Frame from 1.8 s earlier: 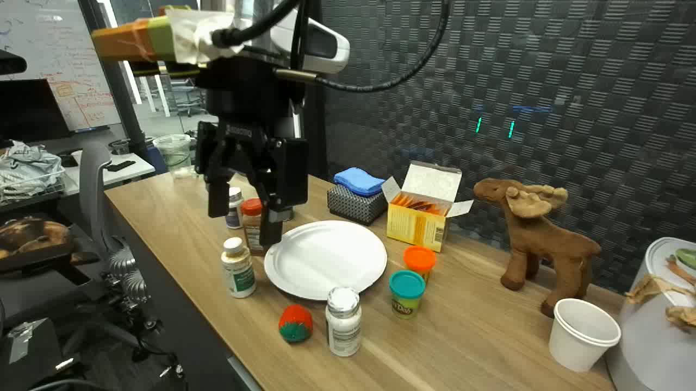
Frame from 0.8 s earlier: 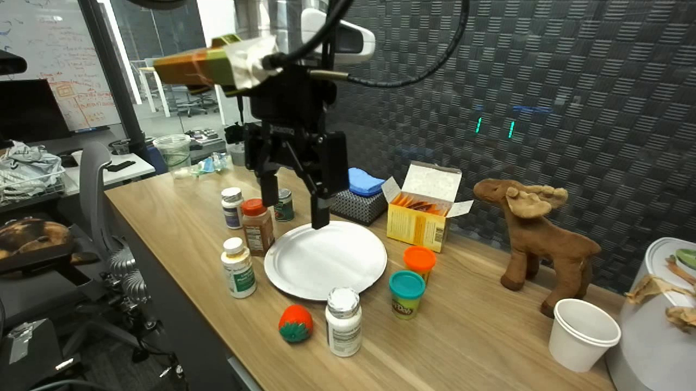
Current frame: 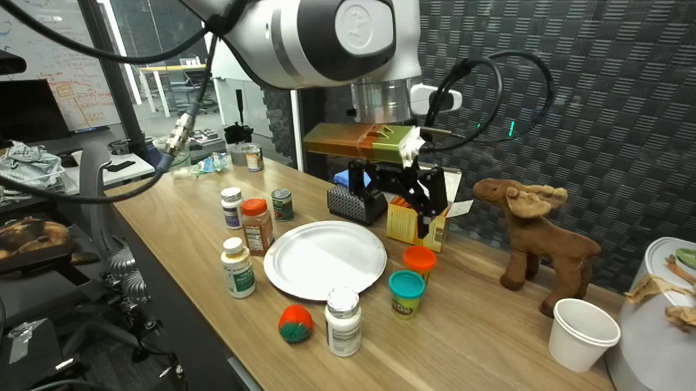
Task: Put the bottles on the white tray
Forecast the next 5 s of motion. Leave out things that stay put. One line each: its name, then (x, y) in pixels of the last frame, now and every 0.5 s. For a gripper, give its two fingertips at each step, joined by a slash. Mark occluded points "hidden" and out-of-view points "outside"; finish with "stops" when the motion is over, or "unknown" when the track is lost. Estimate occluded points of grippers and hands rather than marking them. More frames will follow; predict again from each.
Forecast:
yellow dough tub with orange lid: (419, 266) (419, 266) (422, 268) (424, 268) (409, 245) (365, 215) (337, 225) (337, 231) stops
gripper: (421, 234)/(372, 221) (446, 256)/(395, 241) (447, 270)/(397, 254) (444, 271)/(415, 262) (432, 257)/(404, 248) (380, 201)/(355, 198) (347, 221)/(324, 218) (351, 225)/(330, 221) (364, 219)/(328, 211) (419, 217)/(375, 205) (440, 269)/(390, 250)

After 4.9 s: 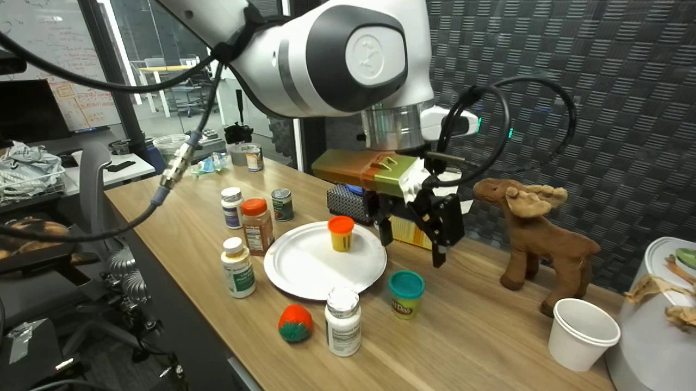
yellow dough tub with teal lid: (407, 294) (410, 298) (413, 301) (398, 280) (383, 258) (369, 248) (355, 238) (353, 240) (353, 244) (356, 251) (353, 252)
gripper: (438, 262)/(389, 244) (451, 301)/(400, 276) (438, 304)/(406, 287) (436, 299)/(406, 285) (408, 257)/(380, 249) (377, 239)/(352, 234) (373, 231)/(349, 227) (366, 237)/(342, 234) (371, 238)/(343, 234) (379, 234)/(334, 228) (386, 226)/(338, 214)

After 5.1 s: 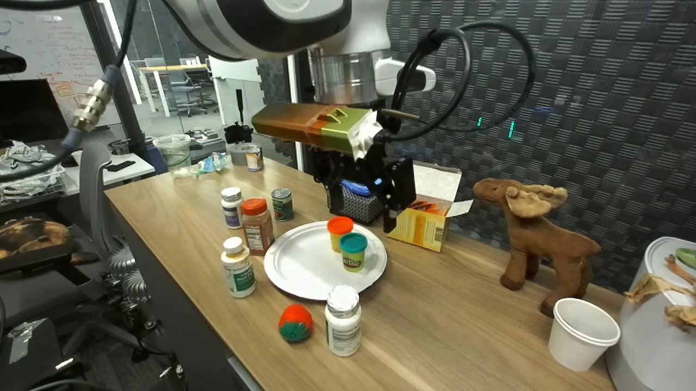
white pill bottle with white label: (344, 323) (344, 323) (348, 323) (353, 323) (347, 300) (331, 257) (330, 247) (338, 252) (346, 257) stops
gripper: (389, 230)/(340, 212) (368, 293)/(334, 253) (348, 336)/(332, 289) (343, 326)/(338, 303) (350, 280)/(346, 260) (324, 239)/(318, 224) (326, 248)/(318, 234) (337, 257)/(328, 243) (348, 258)/(334, 240) (344, 254)/(320, 224) (313, 298)/(293, 257)

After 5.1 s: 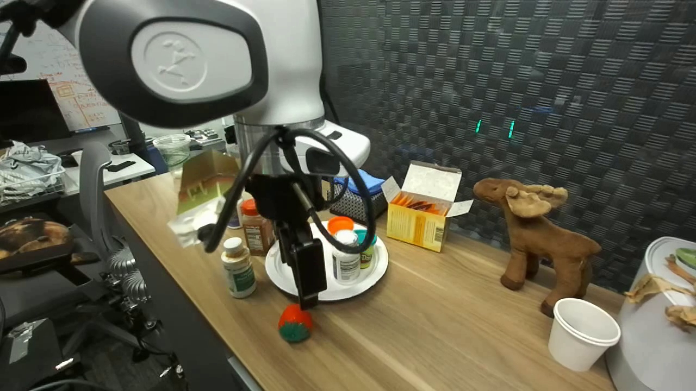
red plush strawberry: (295, 324) (295, 324) (295, 325) (298, 322) (307, 284) (299, 264) (295, 261) (300, 265) (308, 267) (317, 274) (315, 274)
gripper: (310, 305)/(290, 263) (307, 338)/(288, 294) (304, 352)/(288, 312) (305, 348)/(295, 322) (319, 294)/(307, 274) (308, 265)/(297, 248) (301, 281)/(290, 263) (308, 281)/(298, 263) (316, 283)/(304, 266) (329, 290)/(305, 259) (329, 290)/(305, 257)

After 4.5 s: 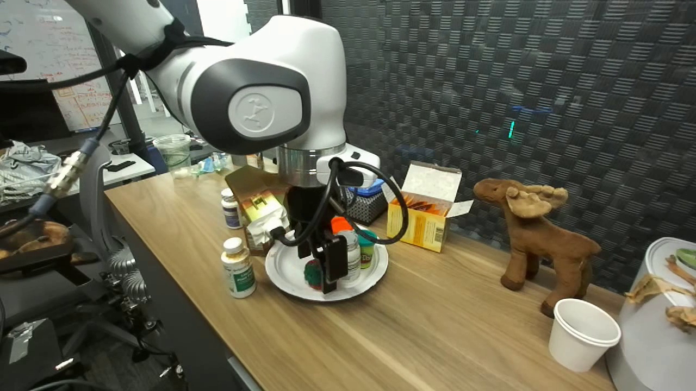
pill bottle with green label: (238, 268) (238, 268) (238, 268) (238, 268) (238, 268) (239, 268) (240, 268) (242, 267) (263, 253) (290, 235) (313, 224)
gripper: (328, 290)/(305, 260) (330, 290)/(306, 257) (292, 250)/(271, 219) (266, 228)/(246, 200) (246, 243)/(227, 216) (245, 253)/(225, 226) (245, 257)/(233, 242) (245, 253)/(239, 244) (258, 224)/(251, 217) (296, 195)/(287, 190) (319, 210)/(310, 205)

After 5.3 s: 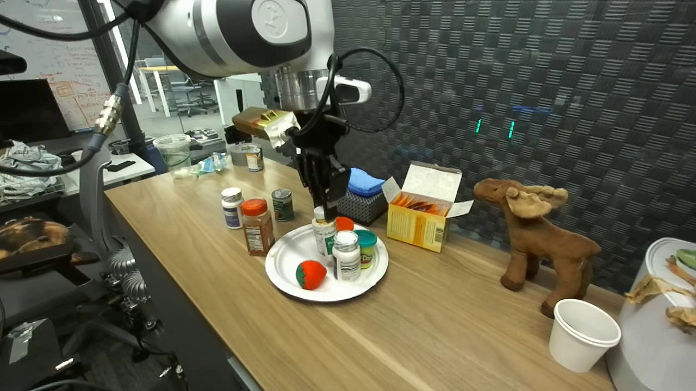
spice bottle with red cap: (258, 227) (258, 227) (258, 227) (258, 227) (258, 227) (258, 227) (258, 227) (261, 222) (265, 216) (271, 214) (282, 228)
gripper: (332, 218)/(323, 213) (333, 226)/(324, 220) (336, 226)/(326, 219) (344, 206)/(321, 190) (302, 181)/(281, 163) (272, 202)/(254, 181) (261, 209)/(243, 189) (262, 216)/(246, 198) (263, 217)/(253, 206) (275, 196)/(265, 185) (281, 213)/(272, 200)

